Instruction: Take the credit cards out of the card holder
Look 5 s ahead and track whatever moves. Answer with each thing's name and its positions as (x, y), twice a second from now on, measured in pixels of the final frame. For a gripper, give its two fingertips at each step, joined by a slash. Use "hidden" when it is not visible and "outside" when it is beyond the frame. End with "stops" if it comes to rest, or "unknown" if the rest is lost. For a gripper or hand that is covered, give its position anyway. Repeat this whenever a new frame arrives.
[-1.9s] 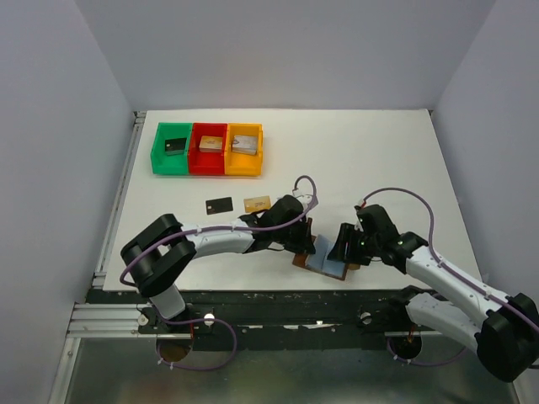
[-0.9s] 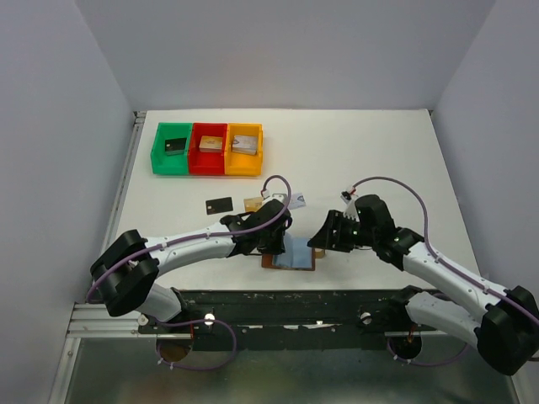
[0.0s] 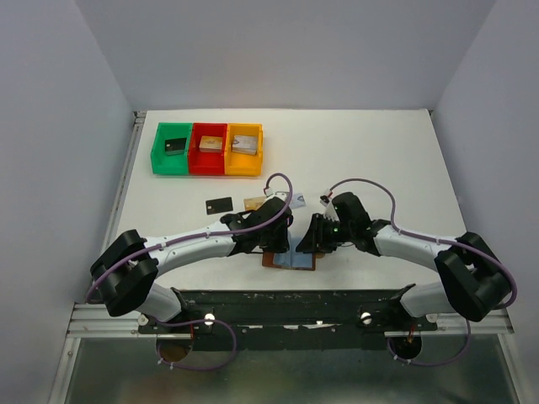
robot's left gripper: (287, 247)/(288, 247) (284, 247)/(292, 248) (288, 245)/(298, 247) (294, 242)/(300, 243) (290, 248)/(296, 249) (287, 249)/(293, 251) (281, 255)/(285, 256) (282, 254)/(286, 255) (284, 254)/(287, 254) (284, 254)/(288, 255) (271, 247)/(284, 249)
robot's right gripper: (297, 249)/(302, 251) (297, 251)/(304, 253) (297, 252)/(306, 254) (300, 253)/(309, 256) (300, 250)/(310, 252) (303, 253)/(313, 256) (307, 256)/(314, 259) (311, 258)/(316, 260) (307, 257)/(314, 259) (302, 253)/(304, 253) (303, 251)/(303, 251)

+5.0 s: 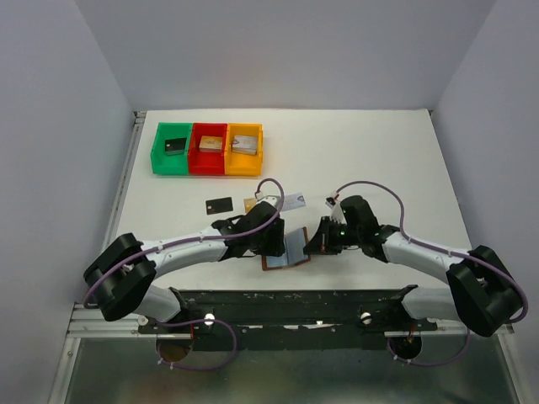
robot's left gripper: (271, 248)/(284, 250) (284, 238)/(299, 240) (291, 243)/(307, 246) (295, 243)/(309, 246) (290, 245)/(299, 247) (284, 250)/(288, 251) (281, 251)/(281, 251) (267, 252)/(278, 254) (265, 241)/(268, 241) (272, 245)/(272, 245) (271, 251)/(271, 251)
robot's right gripper: (303, 251)/(303, 251) (307, 248)/(307, 248) (308, 253)/(308, 253) (308, 254)/(308, 254) (308, 254)/(308, 254) (308, 253)/(308, 253) (309, 253)/(311, 253) (312, 249)/(319, 249) (285, 243)/(288, 244) (283, 253)/(286, 254) (284, 256)/(288, 257)

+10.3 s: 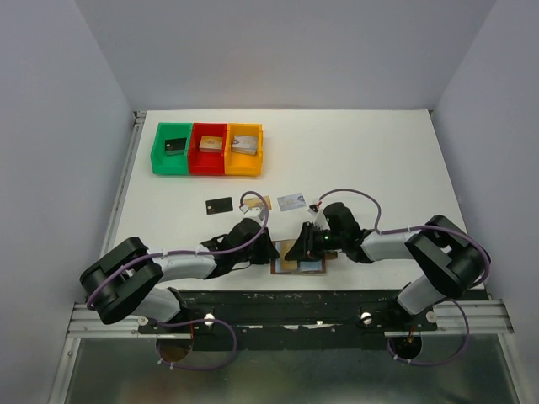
gold credit card: (288, 255) (291, 255) (295, 254) (302, 253) (310, 244) (314, 243) (309, 260) (304, 266) (303, 265) (270, 240) (255, 226)
robot's left gripper: (275, 255)/(278, 255) (277, 255)/(277, 255) (277, 255)/(277, 255) (274, 256)/(274, 256) (267, 255)/(275, 256) (263, 220)/(277, 225) (281, 237)/(284, 252) (291, 253)/(291, 263) (293, 264)/(293, 264) (258, 228)/(258, 228) (250, 227)/(250, 227)
robot's right gripper: (285, 258)/(288, 259) (287, 258)/(290, 259) (291, 256)/(293, 257) (300, 254)/(300, 254) (311, 249)/(311, 249) (311, 243)/(311, 243) (309, 265)/(309, 265) (303, 268)/(303, 268) (301, 268)/(301, 268) (314, 234)/(325, 226) (316, 239)/(328, 235)

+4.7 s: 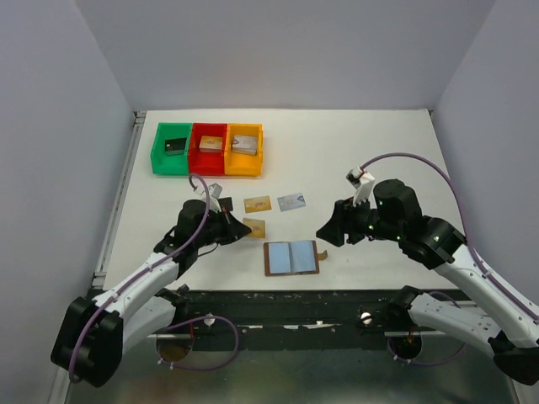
gold credit card: (253, 228) (256, 224) (260, 219) (264, 221) (264, 223) (264, 223) (264, 223) (264, 223) (264, 223) hidden hidden
robot's left gripper: (251, 228)/(251, 228) (252, 223)/(252, 223) (257, 218)/(257, 218) (255, 222)/(258, 220) (247, 225)/(254, 221) (238, 213)/(248, 210) (280, 247)/(288, 248) (281, 247)/(289, 248) (280, 246)/(291, 248) (289, 248)/(299, 248) (295, 250)/(306, 252)
robot's right gripper: (317, 233)/(329, 227) (316, 238)/(328, 234) (317, 240)/(329, 236) (316, 241)/(328, 236) (316, 241)/(328, 237) (319, 246)/(333, 244) (320, 257)/(332, 256) (323, 256)/(326, 256) (320, 249)/(320, 249) (316, 252)/(316, 252) (315, 254)/(315, 254)

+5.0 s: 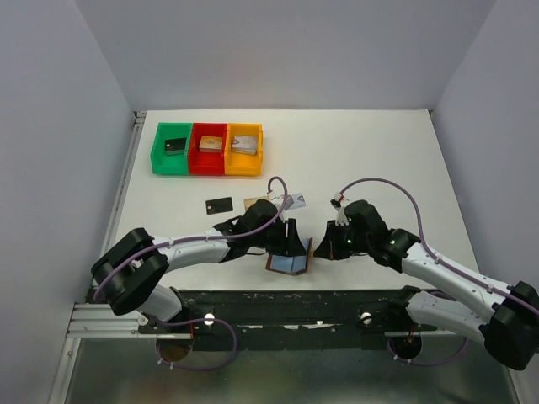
robot's left gripper: (295, 250)/(306, 252) (295, 253)/(304, 255) (285, 249)/(294, 250) (265, 234)/(277, 235) (296, 248)/(305, 251) (298, 250)/(308, 253) (297, 252)/(306, 254) (291, 249)/(300, 252) (274, 250)/(284, 253) (274, 251)/(285, 254) (279, 253)/(289, 256)

